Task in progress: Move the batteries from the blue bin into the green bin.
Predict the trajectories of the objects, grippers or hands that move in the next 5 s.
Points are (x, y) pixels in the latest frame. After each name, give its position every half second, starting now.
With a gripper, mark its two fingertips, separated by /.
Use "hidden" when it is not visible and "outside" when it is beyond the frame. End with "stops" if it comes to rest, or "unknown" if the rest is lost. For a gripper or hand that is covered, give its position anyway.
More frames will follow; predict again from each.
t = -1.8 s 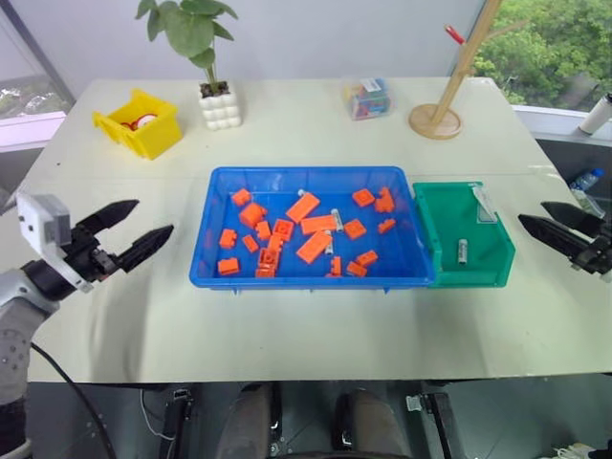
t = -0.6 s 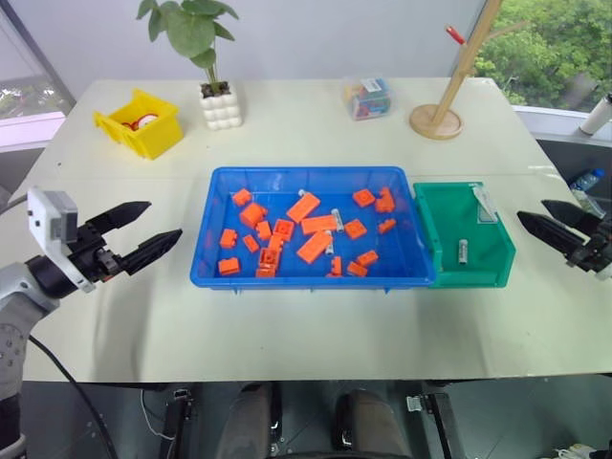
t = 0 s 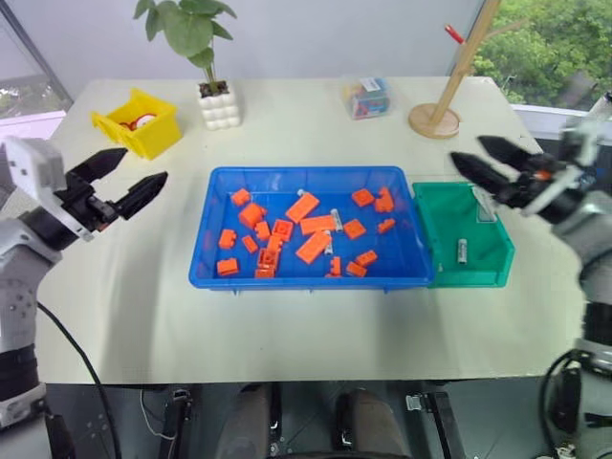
grey battery: (308, 198) (308, 198) (307, 197) (305, 196) (303, 195) (298, 199) hidden (295, 201) (292, 203) (288, 204) (283, 208)
long orange block: (302, 207) (302, 207) (298, 211) (294, 213) (292, 214) (293, 217) (294, 218) (293, 220) (295, 233) (295, 246) (294, 246)
hollow square orange block: (283, 229) (283, 229) (282, 229) (281, 229) (280, 229) (278, 230) (277, 230) (277, 231) (275, 235) (272, 238) (271, 238)
left gripper: (127, 149)/(167, 173) (170, 155)/(205, 183) (195, 177)/(224, 208) (203, 189)/(230, 220) (202, 190)/(232, 220) (200, 190)/(232, 219) (199, 189)/(231, 217) (199, 188)/(231, 217) (196, 190)/(227, 221) (193, 193)/(224, 226) (194, 195)/(224, 229)
right gripper: (449, 154)/(477, 138) (332, 188)/(358, 172) (300, 211)/(324, 194) (294, 213)/(318, 198) (287, 207)/(311, 193) (291, 206)/(298, 193) (286, 199)/(295, 187) (279, 203)/(293, 187) (287, 212)/(288, 195) (287, 212)/(287, 194) (286, 219)/(283, 200)

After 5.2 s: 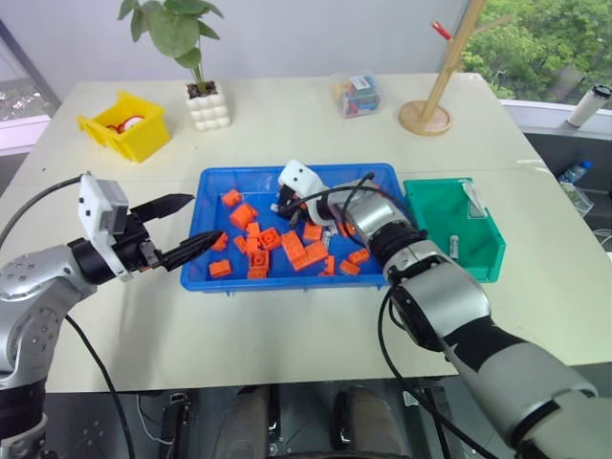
grey battery: (281, 212) (298, 179) (402, 142) (473, 193) (444, 243) (447, 245) hidden hidden hidden hidden hidden
long orange block: (294, 246) (294, 246) (299, 245) (299, 245) (299, 245) (301, 245) (300, 245) (299, 245) (299, 245) (298, 242) (276, 207)
long orange block: (310, 255) (311, 255) (317, 254) (317, 254) (317, 254) (318, 254) (316, 254) (317, 254) (318, 255) (312, 253) (274, 215)
left gripper: (194, 197)/(224, 231) (195, 184)/(222, 220) (230, 166)/(248, 200) (260, 172)/(273, 208) (262, 174)/(274, 211) (253, 173)/(269, 210) (248, 179)/(266, 218) (244, 178)/(263, 218) (241, 177)/(261, 215) (236, 175)/(258, 211) (233, 176)/(256, 211)
right gripper: (291, 227)/(278, 207) (308, 196)/(295, 180) (394, 147)/(407, 138) (464, 198)/(478, 189) (448, 216)/(484, 198) (339, 194)/(374, 184) (332, 260)/(354, 228) (316, 267)/(328, 226) (316, 272)/(320, 229) (311, 263)/(315, 239) (274, 227)/(278, 203)

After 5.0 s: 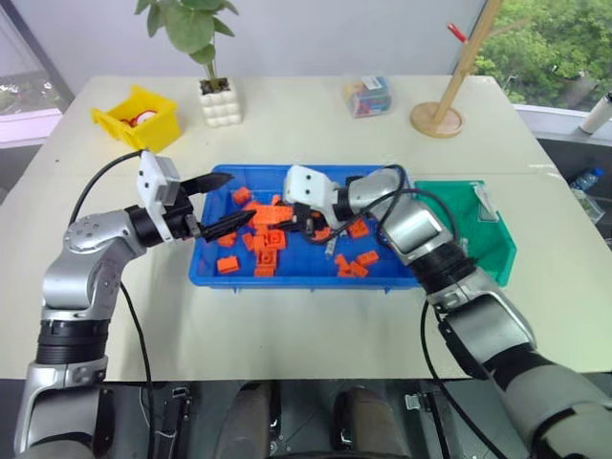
grey battery: hidden hidden hidden hidden hidden hidden hidden (447, 245) (447, 244) (459, 247) (462, 250)
grey battery: (331, 245) (332, 244) (329, 245) (330, 244) (330, 243) (331, 243) (331, 243) (375, 172) (455, 200) hidden hidden
grey battery: (340, 225) (340, 225) (338, 225) (339, 224) (339, 223) (339, 223) hidden (353, 218) (350, 218) (352, 218) (356, 219)
long orange block: (274, 215) (282, 218) (280, 218) (281, 218) (282, 218) (282, 218) (282, 218) (284, 218) (281, 218) (283, 218) (287, 218)
square orange block: (358, 229) (359, 229) (356, 229) hidden hidden hidden hidden (370, 224) (368, 224) (370, 223) (373, 225)
left gripper: (233, 176)/(256, 211) (234, 174)/(257, 210) (231, 164)/(257, 199) (227, 165)/(255, 200) (223, 166)/(252, 200) (221, 167)/(251, 201) (220, 166)/(250, 200) (251, 165)/(268, 208) (288, 173)/(294, 217) (287, 173)/(294, 214) (268, 167)/(285, 207)
right gripper: (274, 227)/(278, 203) (282, 208)/(301, 189) (317, 240)/(343, 209) (317, 247)/(340, 216) (318, 254)/(336, 222) (319, 261)/(334, 228) (323, 255)/(334, 230) (363, 186)/(380, 159) (441, 214)/(466, 189) (425, 219)/(456, 192) (342, 215)/(371, 192)

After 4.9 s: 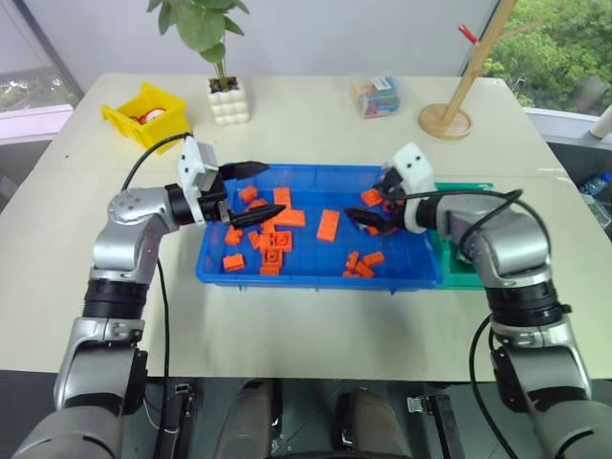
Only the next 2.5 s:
grey battery: (357, 219) (355, 218) (360, 208) (391, 160) (447, 186) (471, 243)
left gripper: (271, 166)/(286, 207) (260, 169)/(280, 208) (256, 167)/(277, 206) (268, 157)/(286, 199) (299, 163)/(308, 206) (295, 151)/(307, 192)
right gripper: (344, 210)/(374, 187) (338, 226)/(362, 206) (352, 212)/(365, 203) (384, 164)/(397, 155) (440, 191)/(454, 181) (447, 203)/(481, 186)

